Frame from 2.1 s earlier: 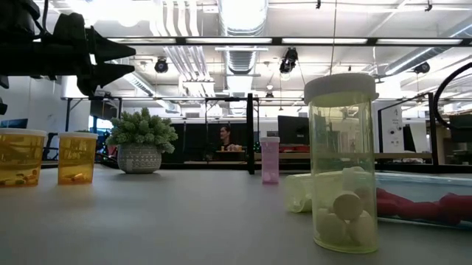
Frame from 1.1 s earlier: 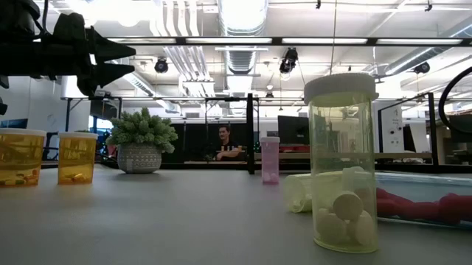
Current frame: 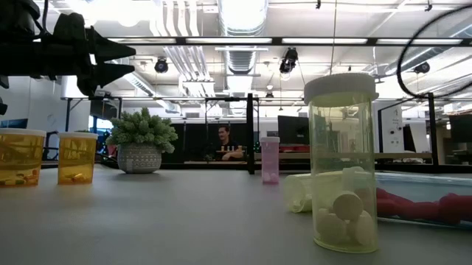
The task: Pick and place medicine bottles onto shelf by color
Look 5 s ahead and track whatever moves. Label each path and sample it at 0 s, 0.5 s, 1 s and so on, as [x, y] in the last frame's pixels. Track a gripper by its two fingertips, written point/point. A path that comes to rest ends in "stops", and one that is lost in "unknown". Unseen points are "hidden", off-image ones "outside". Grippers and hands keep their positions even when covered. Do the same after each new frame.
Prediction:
blue pill bottle: hidden hidden hidden hidden [316, 21] [301, 7] hidden hidden hidden hidden hidden
robot's left gripper: [134, 72]/[136, 59] [134, 62]/[135, 46] [127, 37]/[124, 14] [122, 28]/[119, 6] [124, 18]/outside [151, 11]/outside outside outside outside outside outside
robot's right gripper: outside outside outside/[348, 10] [319, 21]/[326, 30] [312, 18]/[319, 25] outside/[300, 4] outside outside outside stops

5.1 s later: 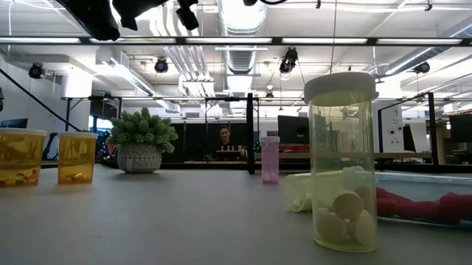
robot's left gripper: outside outside outside outside outside outside outside outside outside [230, 3]/outside [231, 2]/outside
robot's right gripper: outside outside outside outside outside outside outside outside outside [296, 26]/[299, 30] [313, 87]/[318, 88]

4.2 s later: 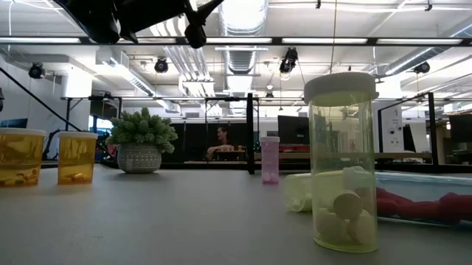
robot's left gripper: outside [231, 3]/outside [231, 1]/outside [231, 3]/outside [230, 6]/outside [230, 7]/outside [230, 7]/outside [230, 6]/outside [230, 6]/outside [230, 7]/outside outside
robot's right gripper: outside [306, 55]/[311, 58] [317, 105]/[321, 106] [321, 129]/[324, 129] [323, 132]/[325, 132] [326, 135]/[328, 136] [324, 138]/[326, 138] [323, 139]/[325, 139] [324, 114]/[329, 114] [331, 52]/[336, 61] [301, 41]/[308, 55]

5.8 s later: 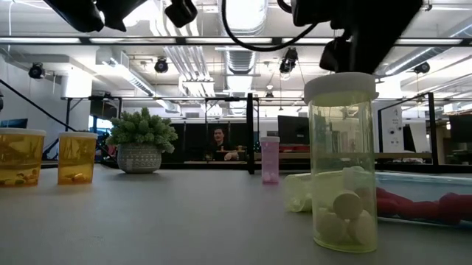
yellow-green pill bottle: [327, 191] [327, 191] [327, 191] [325, 191] [316, 191] [316, 190] [322, 174] [345, 116] hidden hidden hidden
robot's right gripper: [361, 91]/[345, 106] [388, 137]/[351, 139] [391, 160]/[346, 159] [360, 183]/[326, 177] [351, 212]/[318, 199] [345, 210]/[322, 202] [342, 204]/[327, 199] [345, 35]/[338, 47] outside outside outside/[246, 2]

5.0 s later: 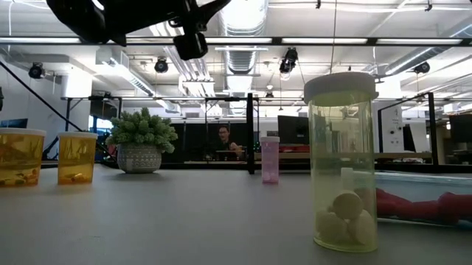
robot's left gripper: outside outside [233, 1]/outside [239, 6]/outside [239, 2]/outside [238, 10]/outside stops
robot's right gripper: outside/[246, 2] outside outside outside/[262, 9] [254, 6]/[259, 15] [247, 3]/[253, 13] [245, 6]/[251, 16] [239, 5]/[246, 16] [240, 5]/[246, 15] outside/[248, 16] outside

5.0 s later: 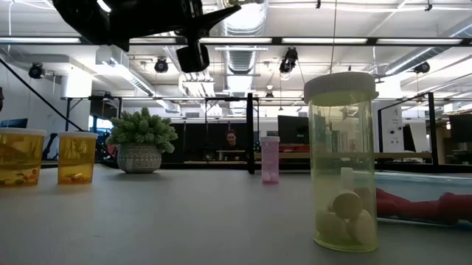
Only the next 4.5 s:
yellow-green pill bottle: [242, 1] hidden hidden hidden hidden hidden hidden [293, 28] [292, 55] [291, 71]
robot's left gripper: [240, 7]/outside outside outside outside outside outside [246, 3]/outside [241, 5]/outside [239, 19]/outside [235, 33]/[231, 3]
robot's right gripper: outside outside outside outside outside outside outside [297, 32]/[303, 36] [313, 69]/[318, 68] [307, 76]/[312, 77]

